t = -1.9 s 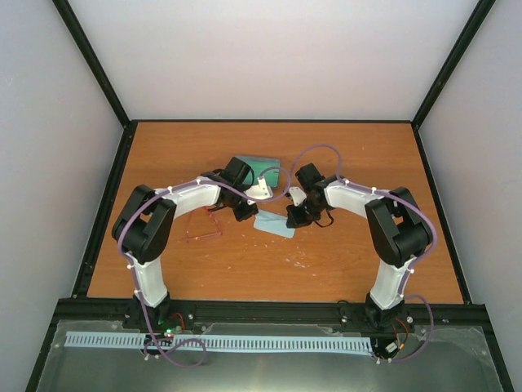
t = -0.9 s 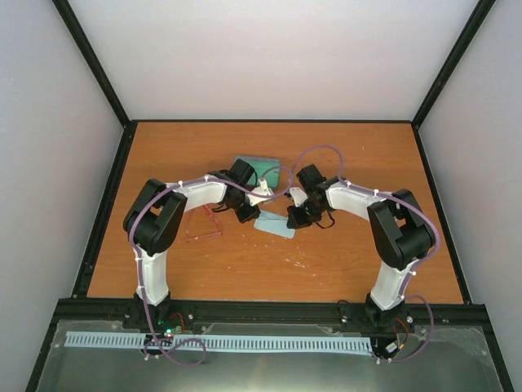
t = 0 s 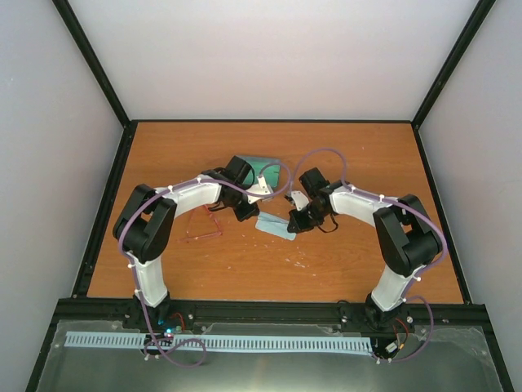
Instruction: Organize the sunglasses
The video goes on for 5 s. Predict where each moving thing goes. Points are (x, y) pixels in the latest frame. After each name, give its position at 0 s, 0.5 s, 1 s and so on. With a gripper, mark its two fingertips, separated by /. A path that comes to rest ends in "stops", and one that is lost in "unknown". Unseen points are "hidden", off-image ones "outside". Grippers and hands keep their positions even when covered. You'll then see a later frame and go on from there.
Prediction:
robot's left gripper: (258, 214)/(258, 214) (258, 215)/(258, 215) (252, 211)/(252, 211) (238, 198)/(238, 198) (237, 196)/(237, 196) (237, 196)/(237, 196) (237, 195)/(237, 195) (238, 195)/(238, 195) (238, 195)/(238, 195) (242, 208)/(243, 208) (235, 204)/(235, 204)
robot's right gripper: (289, 230)/(289, 230) (288, 240)/(291, 239) (287, 234)/(295, 232) (270, 230)/(276, 227) (266, 226)/(271, 223) (268, 230)/(272, 228) (269, 230)/(270, 230) (269, 230)/(270, 230) (268, 231)/(272, 228) (271, 218)/(279, 215) (264, 218)/(273, 212)

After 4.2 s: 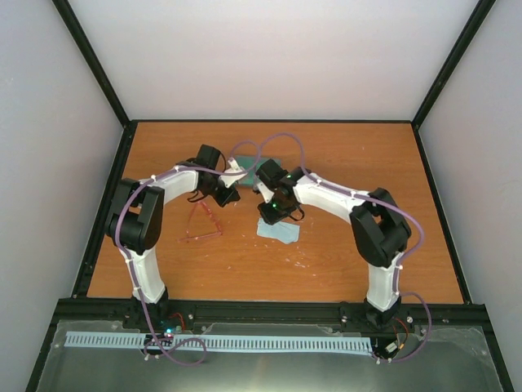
robot's left gripper: (239, 199)/(239, 199) (241, 207)/(241, 207) (229, 200)/(229, 200) (227, 196)/(227, 196) (227, 196)/(227, 196) (212, 188)/(212, 188) (213, 187)/(213, 187) (225, 189)/(226, 190) (245, 196)/(245, 197) (245, 195)/(245, 195) (253, 199)/(255, 202)
robot's right gripper: (266, 221)/(272, 218) (268, 218)/(276, 213) (262, 224)/(271, 217) (263, 226)/(266, 224) (262, 223)/(269, 217) (264, 224)/(270, 219) (266, 222)/(266, 222) (277, 209)/(285, 206) (290, 222)/(299, 221) (293, 227)/(302, 226) (297, 229)/(298, 229)

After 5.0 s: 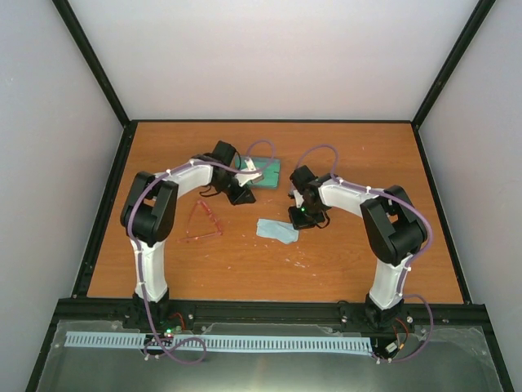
light blue cleaning cloth: (277, 230) (276, 230) (276, 230) (275, 230) (275, 230) (274, 229) (275, 225) (274, 212) (272, 204) (267, 206) (266, 209)
robot's left gripper: (253, 200)/(255, 202) (261, 212)/(262, 215) (257, 216)/(259, 221) (258, 218)/(259, 221) (258, 221)/(258, 222) (258, 225)/(258, 225) (260, 213)/(260, 213) (260, 204)/(260, 204) (255, 197)/(255, 197) (255, 198)/(255, 198) (247, 209)/(247, 209)
robot's right gripper: (297, 229)/(298, 229) (296, 227)/(296, 227) (294, 226)/(295, 226) (293, 225)/(294, 225) (293, 225)/(294, 225) (293, 225)/(293, 225) (292, 220)/(293, 220) (292, 201)/(293, 201) (295, 199)/(296, 199) (290, 202)/(298, 201) (283, 200)/(291, 199)

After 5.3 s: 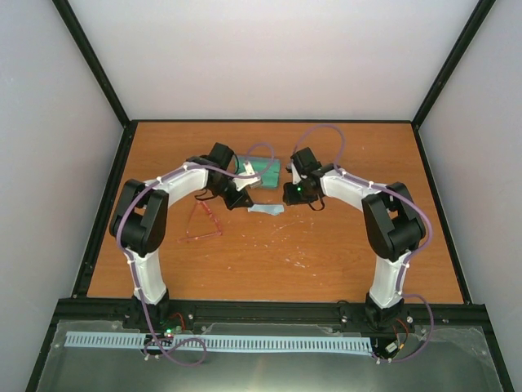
light blue cleaning cloth: (267, 209) (277, 224) (280, 232) (274, 217) (273, 213) (272, 212) (279, 214) (294, 216) (300, 216) stops
robot's left gripper: (252, 206)/(252, 206) (274, 223)/(274, 223) (270, 227)/(270, 227) (262, 198)/(262, 199) (255, 193)/(265, 204) (253, 195)/(255, 197) (252, 196)/(254, 198) (251, 195)/(254, 198) (251, 194)/(254, 198) (241, 186)/(245, 190) (240, 184)/(243, 187)
robot's right gripper: (285, 199)/(295, 198) (309, 195)/(319, 195) (308, 202)/(318, 202) (297, 207)/(310, 206) (284, 212)/(294, 209) (281, 219)/(284, 218) (282, 225)/(285, 224) (308, 221)/(313, 220) (300, 204)/(306, 202) (285, 216)/(292, 212) (284, 217)/(290, 213)

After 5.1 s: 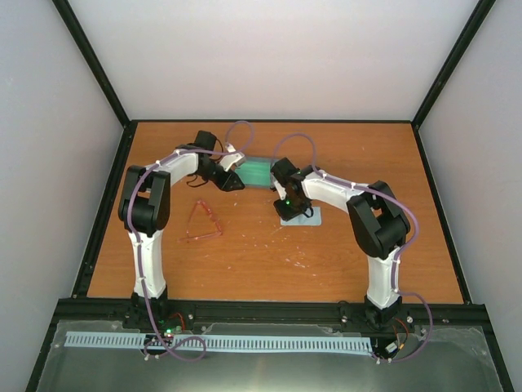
robot's left gripper: (239, 184)/(243, 187) (239, 183)/(243, 186) (240, 184)/(243, 187) (240, 184)/(243, 187) (240, 184)/(243, 187) (240, 185)/(243, 188) (240, 183)/(244, 186) (241, 177)/(245, 180) (241, 176)/(245, 178) (244, 178)/(247, 181) (266, 195)/(269, 200)
robot's right gripper: (283, 217)/(290, 213) (282, 217)/(289, 213) (286, 215)/(288, 214) (284, 215)/(285, 215) (284, 220)/(284, 219) (282, 227)/(288, 224) (283, 202)/(295, 197) (310, 213)/(323, 210) (311, 216)/(323, 212) (312, 213)/(320, 210) (314, 210)/(315, 210)

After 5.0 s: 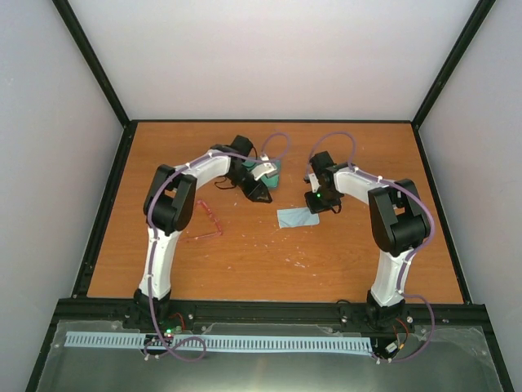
light blue cleaning cloth: (298, 217) (296, 216) (296, 216) (294, 216) (291, 214) (277, 203) (268, 191) (259, 182) (256, 178) stops
robot's left gripper: (266, 196)/(270, 201) (276, 205)/(279, 211) (277, 212)/(280, 217) (278, 220)/(278, 222) (276, 216)/(276, 216) (255, 198)/(255, 198) (249, 190)/(249, 190) (241, 180)/(241, 180) stops
robot's right gripper: (314, 210)/(315, 210) (312, 209)/(312, 209) (312, 209)/(312, 209) (312, 209)/(312, 209) (311, 209)/(311, 209) (294, 200)/(294, 200) (286, 183)/(287, 183) (278, 177)/(278, 177) stops

